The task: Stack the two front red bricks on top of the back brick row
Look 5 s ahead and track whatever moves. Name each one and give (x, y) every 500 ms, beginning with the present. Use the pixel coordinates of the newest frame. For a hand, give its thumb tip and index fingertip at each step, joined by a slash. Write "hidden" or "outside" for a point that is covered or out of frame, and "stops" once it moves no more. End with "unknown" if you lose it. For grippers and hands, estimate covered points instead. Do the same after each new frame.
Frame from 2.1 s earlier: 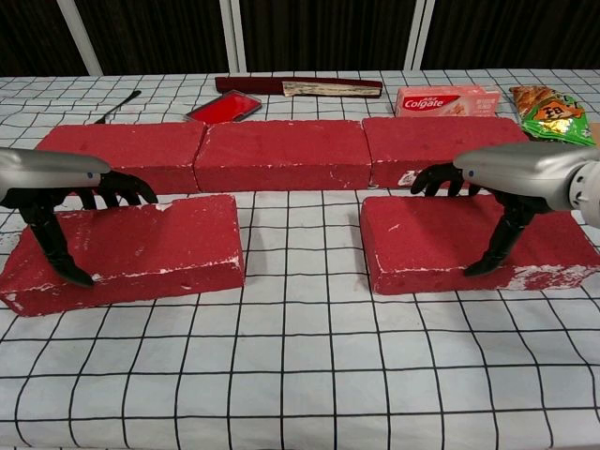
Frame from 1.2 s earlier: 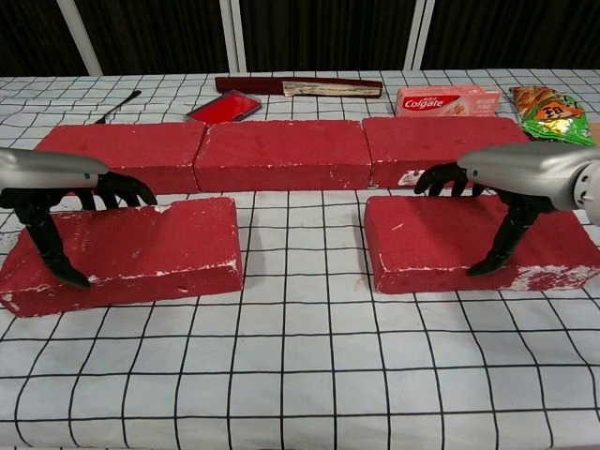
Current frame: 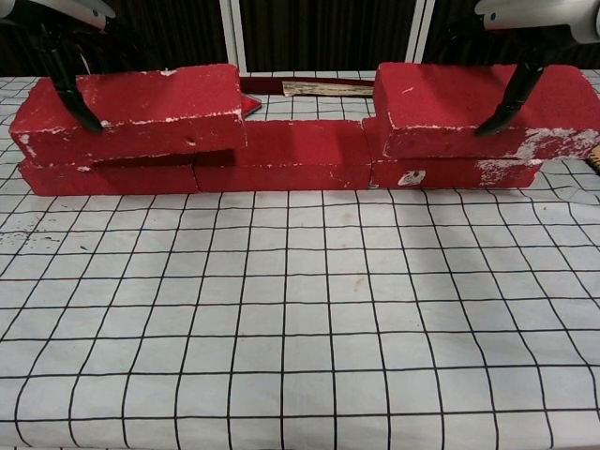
red brick with chipped edges: (133, 114) (163, 93) (182, 97) (195, 107) (195, 112) (194, 117) stops
red brick with white patch: (487, 111) (455, 99) (417, 97) (387, 101) (389, 104) (396, 108) (400, 112) (402, 115) (404, 118) stops
left robot hand: (99, 129)/(146, 71) (133, 104)/(178, 56) (152, 108)/(197, 62) (164, 118)/(210, 73) (166, 123)/(217, 77) (165, 127)/(217, 79) (165, 130)/(217, 83) (167, 131)/(220, 86) (167, 132)/(220, 87) (165, 131)/(218, 85) (166, 130)/(218, 82)
right robot hand: (477, 133)/(437, 65) (444, 118)/(405, 59) (405, 114)/(370, 59) (375, 116)/(343, 65) (376, 119)/(344, 68) (382, 124)/(347, 71) (385, 128)/(349, 74) (388, 130)/(352, 76) (390, 133)/(355, 78) (393, 134)/(358, 78) (396, 134)/(369, 76)

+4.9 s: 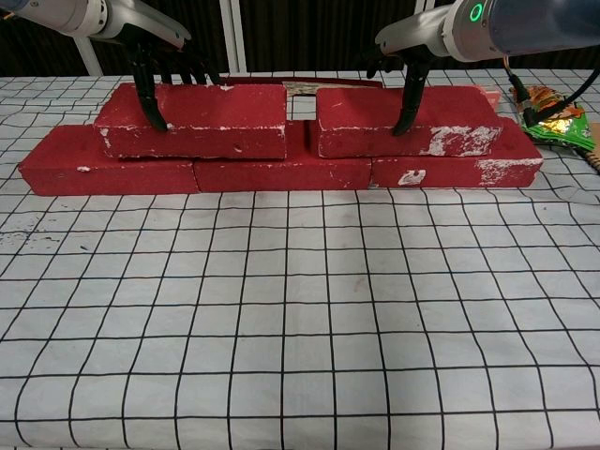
red brick with chipped edges: (193, 120) (195, 115) (206, 120) (213, 122) (216, 121) (220, 122) (221, 123) (222, 124) (226, 125) stops
left robot hand: (165, 130)/(217, 83) (168, 127)/(218, 79) (178, 130)/(226, 83) (186, 132)/(234, 85) (189, 130)/(236, 85) (193, 131)/(240, 86) (195, 132)/(242, 87) (196, 133)/(244, 88) (200, 134)/(247, 90) (202, 134)/(249, 92) (184, 113)/(230, 66)
right robot hand: (396, 134)/(368, 76) (397, 132)/(369, 75) (401, 126)/(372, 66) (407, 122)/(373, 59) (409, 121)/(375, 58) (411, 121)/(377, 58) (415, 120)/(380, 57) (417, 121)/(383, 58) (418, 120)/(384, 58) (420, 121)/(387, 59) (427, 109)/(396, 48)

